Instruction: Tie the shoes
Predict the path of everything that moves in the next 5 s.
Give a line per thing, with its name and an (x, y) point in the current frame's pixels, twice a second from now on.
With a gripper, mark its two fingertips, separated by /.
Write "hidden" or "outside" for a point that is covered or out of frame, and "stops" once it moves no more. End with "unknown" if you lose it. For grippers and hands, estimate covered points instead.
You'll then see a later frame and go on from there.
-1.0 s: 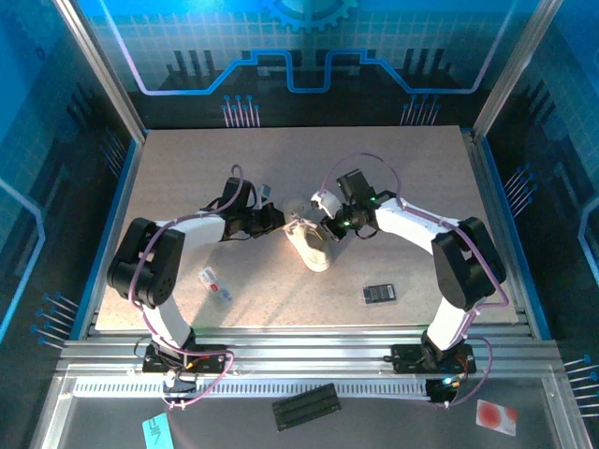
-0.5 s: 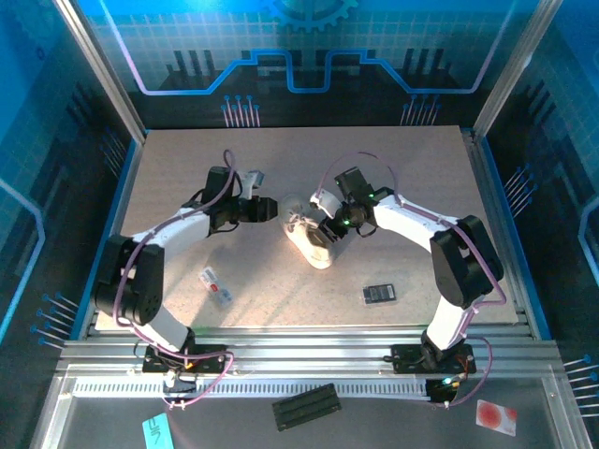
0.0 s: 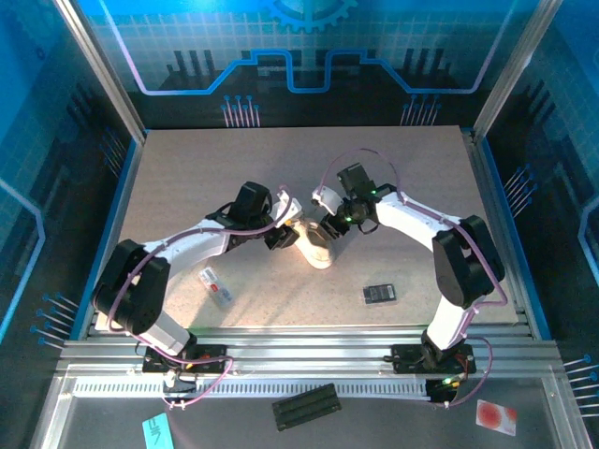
robot's left gripper: (290, 223)/(297, 234) (289, 227)/(294, 238) (292, 221)/(297, 232) (294, 225)/(295, 228) (290, 231)/(290, 231) (288, 236)/(288, 236) (287, 235)/(288, 238) (275, 214)/(284, 231) (205, 200)/(235, 212) (197, 221)/(228, 226) (207, 210)/(235, 214)
robot's right gripper: (319, 231)/(326, 221) (314, 226)/(319, 217) (314, 226)/(319, 217) (315, 222)/(316, 220) (316, 218)/(316, 218) (317, 220)/(317, 220) (316, 223)/(319, 217) (330, 205)/(341, 191) (370, 206)/(400, 196) (380, 217)/(411, 210) (387, 211)/(419, 208)

